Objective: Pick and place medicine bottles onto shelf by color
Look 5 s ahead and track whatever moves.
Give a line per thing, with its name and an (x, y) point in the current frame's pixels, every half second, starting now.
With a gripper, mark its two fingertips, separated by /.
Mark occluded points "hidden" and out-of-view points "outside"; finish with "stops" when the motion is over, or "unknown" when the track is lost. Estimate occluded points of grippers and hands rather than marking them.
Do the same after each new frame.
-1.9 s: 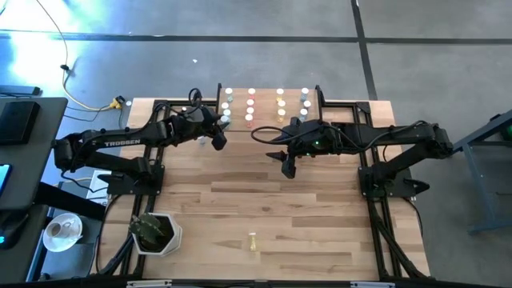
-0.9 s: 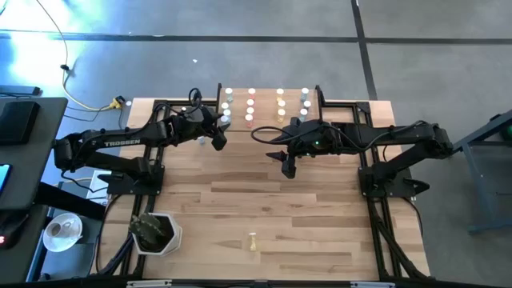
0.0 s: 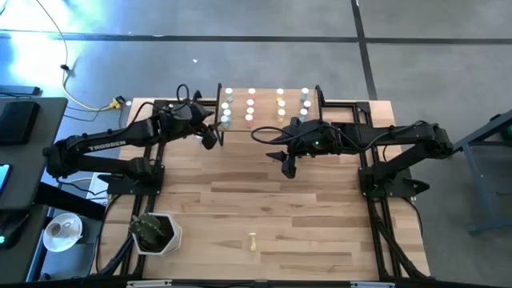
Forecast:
robot's left gripper: (215, 114)/(221, 123) (210, 109)/(218, 117) (212, 111)/(220, 119) (214, 112)/(221, 120) (215, 112)/(222, 120) (210, 109)/(218, 117) (215, 118)/(220, 127) (212, 138)/(215, 148) (208, 145)/(212, 154) (201, 150)/(206, 158) (194, 142)/(201, 149)
robot's right gripper: (266, 154)/(269, 144) (266, 154)/(269, 144) (266, 154)/(269, 144) (266, 154)/(269, 144) (266, 154)/(269, 144) (267, 154)/(269, 144) (267, 155)/(270, 146) (260, 174)/(263, 164) (259, 175)/(262, 165) (256, 167)/(259, 157) (257, 166)/(260, 156)

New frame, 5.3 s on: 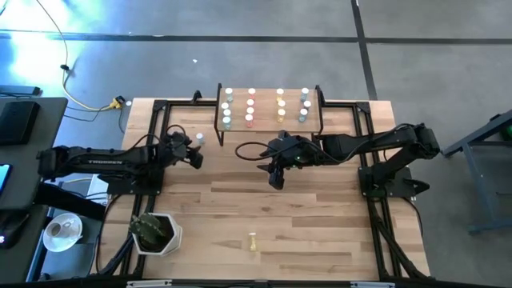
blue bottle with white cap: (200, 139) (200, 139) (200, 139) (200, 139) (200, 139) (200, 139) (200, 139) (208, 149) (215, 158) (223, 167) (233, 170)
robot's left gripper: (193, 142)/(200, 147) (195, 142)/(203, 147) (194, 141)/(202, 145) (195, 138)/(204, 142) (197, 137)/(206, 141) (200, 138)/(205, 140) (202, 141)/(205, 143) (207, 152)/(209, 154) (221, 164)/(222, 167) (232, 168)/(232, 173) (240, 170)/(240, 175)
robot's right gripper: (257, 166)/(260, 156) (257, 166)/(260, 156) (254, 164)/(257, 155) (253, 164)/(256, 154) (253, 164)/(256, 154) (253, 164)/(256, 154) (253, 164)/(256, 154) (254, 164)/(257, 154) (254, 164)/(257, 154) (253, 165)/(255, 155) (248, 157)/(249, 146)

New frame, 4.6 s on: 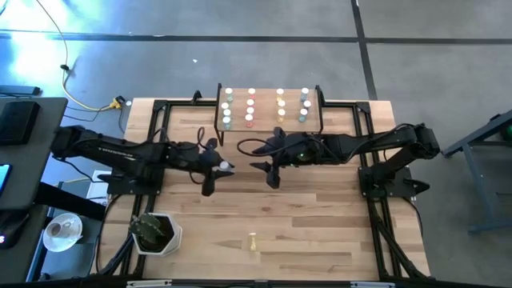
blue bottle with white cap: (225, 167) (235, 170) (238, 171) (239, 171) (239, 170) (239, 170) (240, 170) (246, 164) (268, 143) (296, 124) (302, 128)
robot's left gripper: (234, 168)/(234, 173) (241, 171)/(241, 176) (242, 173)/(242, 178) (245, 172)/(245, 177) (246, 172)/(246, 177) (246, 172)/(246, 177) (246, 169)/(246, 177) stops
robot's right gripper: (251, 164)/(253, 153) (248, 158)/(249, 148) (240, 174)/(240, 164) (236, 176)/(236, 166) (236, 175)/(236, 168) (236, 174)/(236, 169) (236, 174)/(236, 168) (240, 171)/(240, 165) (261, 148)/(262, 142) (290, 123)/(293, 117) (297, 126)/(301, 122)

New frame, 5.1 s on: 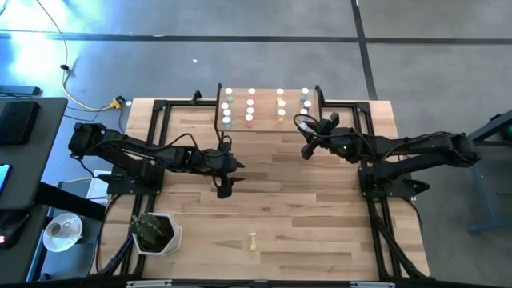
robot's right gripper: (298, 126)/(302, 122) (301, 125)/(304, 121) (302, 123)/(306, 120) (302, 122)/(306, 119) (301, 123)/(307, 118) (301, 122)/(306, 116) (304, 116)/(310, 111) (303, 106)/(308, 100) (292, 107)/(296, 102) (291, 111)/(291, 111) (292, 114)/(293, 114)

